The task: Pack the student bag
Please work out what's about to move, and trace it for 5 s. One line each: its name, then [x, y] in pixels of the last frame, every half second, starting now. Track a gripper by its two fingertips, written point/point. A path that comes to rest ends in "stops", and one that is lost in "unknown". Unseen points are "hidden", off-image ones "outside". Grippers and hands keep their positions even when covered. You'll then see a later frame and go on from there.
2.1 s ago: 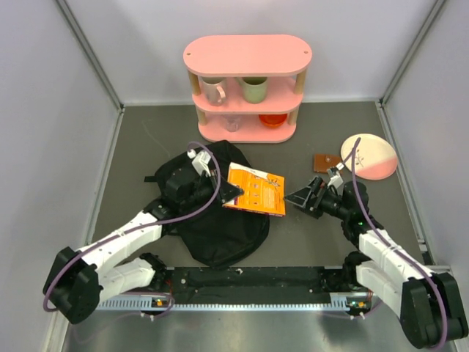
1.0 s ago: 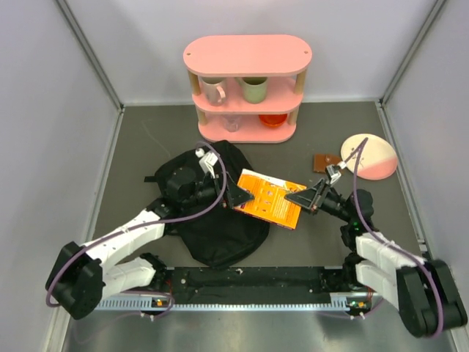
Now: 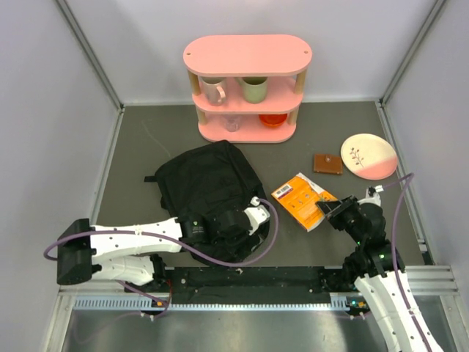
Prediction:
orange book: [304, 202] [301, 205] [291, 210] [280, 217] [261, 213] [236, 194] hidden [213, 180] hidden hidden hidden
robot's left gripper: [237, 232]/[251, 250] [239, 231]/[239, 231] [221, 181]/[221, 181] [230, 169]/[230, 169] [235, 171]/[235, 171] [233, 172]/[233, 172] [232, 173]/[232, 173] [231, 177]/[231, 177] [230, 178]/[230, 178] [229, 183]/[229, 183] [214, 187]/[239, 196]
robot's right gripper: [318, 203]/[318, 204] [315, 205]/[316, 206] [309, 204]/[309, 205] [297, 214]/[298, 215] [275, 219]/[275, 220] [254, 197]/[255, 197] [225, 178]/[228, 182] [230, 186]/[240, 196] [222, 190]/[224, 191] [236, 194]/[248, 198] [280, 207]/[293, 211]

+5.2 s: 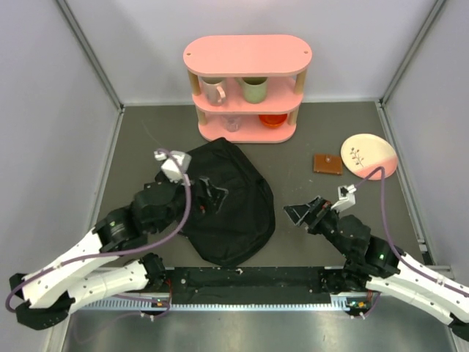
black backpack: [218, 201] [219, 201] [220, 200] [224, 198] [228, 196] [231, 195] [238, 192] [241, 190] stops
robot's left gripper: [201, 184]/[226, 190] [172, 206]/[198, 201] [171, 216]/[194, 209] [176, 216]/[199, 209] [185, 223]/[204, 216] [199, 216]/[199, 216] [207, 211]/[207, 211] stops
robot's right gripper: [284, 206]/[298, 211] [260, 224]/[281, 225] [253, 222]/[263, 224] [274, 201]/[275, 201] [277, 189]/[288, 192] [246, 228]/[258, 233] [218, 231]/[229, 239] [215, 226]/[224, 236] [220, 226]/[223, 229] [225, 230]/[225, 230] [231, 232]/[231, 232]

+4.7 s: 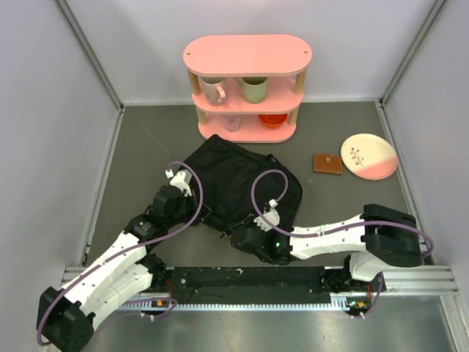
black backpack: [241, 190] [241, 190] [240, 191] [237, 191] [233, 189] [230, 190] [229, 190] [225, 190] [220, 189] stops
robot's left gripper: [210, 210]/[210, 210] [208, 210]/[208, 210] [207, 211]/[207, 211] [200, 208]/[200, 208] [189, 203]/[204, 200] [201, 234]/[214, 226] [218, 234]/[230, 227] [220, 222]/[220, 222] [201, 218]/[201, 218] [204, 217]/[204, 217] [205, 216]/[205, 216]
robot's right gripper: [226, 230]/[226, 230] [234, 238]/[234, 238] [236, 245]/[236, 245] [248, 249]/[248, 249] [251, 249]/[251, 249] [249, 250]/[249, 250] [248, 249]/[248, 249] [247, 251]/[247, 251] [241, 252]/[241, 252] [237, 255]/[237, 255] [233, 257]/[238, 254]

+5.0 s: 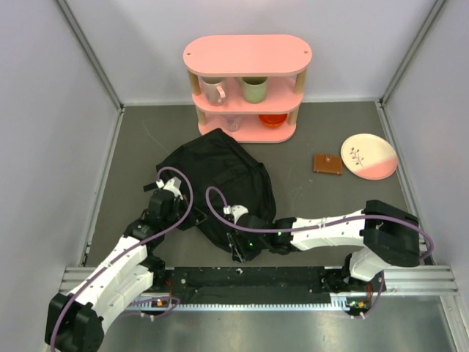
black backpack: [218, 188] [218, 188] [219, 189] [219, 189] [217, 189] [214, 190] [207, 192] stops
robot's left gripper: [205, 216]/[205, 216] [206, 217]/[206, 217] [205, 217]/[205, 217] [198, 221]/[211, 213] [216, 239]/[225, 233] [214, 234]/[214, 234] [198, 233]/[198, 233] [192, 233]/[192, 233] stops
robot's right gripper: [233, 257]/[238, 254] [236, 255]/[236, 255] [243, 255]/[243, 255] [249, 255]/[249, 255] [243, 262]/[243, 262] [242, 258]/[242, 258] [248, 246]/[248, 246] [249, 247]/[254, 242] [239, 241]/[246, 233] [231, 240]/[236, 235] [227, 241]/[230, 238]

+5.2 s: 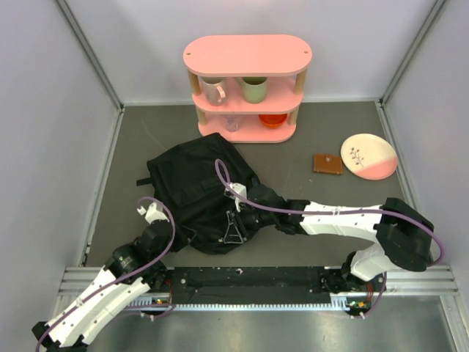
robot's left gripper: [194, 232]/[194, 232] [194, 233]/[194, 232] [194, 233]/[194, 232] [195, 231]/[195, 231] [195, 231]/[196, 231] [182, 230]/[196, 221] [194, 201]/[215, 203] [232, 229]/[247, 245] [239, 238]/[242, 241] [236, 239]/[236, 239] [229, 244]/[229, 244]
robot's right gripper: [224, 240]/[227, 237] [223, 244]/[225, 242] [226, 241]/[226, 241] [234, 230]/[234, 230] [245, 229]/[245, 229] [256, 226]/[256, 226] [255, 228]/[255, 228] [255, 226]/[255, 226] [255, 226]/[255, 226] [254, 225]/[254, 225] [258, 219]/[258, 219]

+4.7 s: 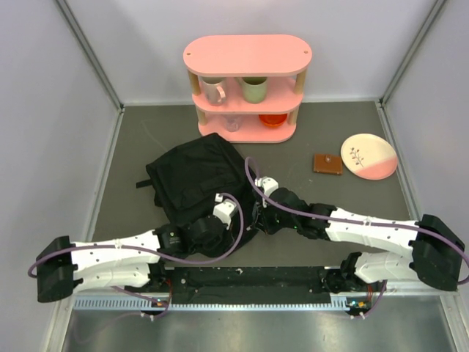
robot's left gripper: [233, 241]/[233, 241] [228, 245]/[228, 245] [223, 247]/[223, 247] [221, 246]/[221, 246] [218, 249]/[218, 249] [221, 250]/[221, 250] [222, 249]/[222, 249] [221, 249]/[221, 249] [221, 249]/[221, 249] [224, 245]/[224, 245] [226, 244]/[226, 244]
robot's right gripper: [256, 224]/[256, 224] [258, 214]/[258, 214] [260, 208]/[260, 208] [267, 200]/[267, 200] [257, 208]/[267, 205] [235, 205]/[244, 198] [239, 222]/[246, 213] [243, 222]/[248, 216] [247, 219]/[247, 219] [250, 203]/[250, 203] [254, 191]/[254, 191]

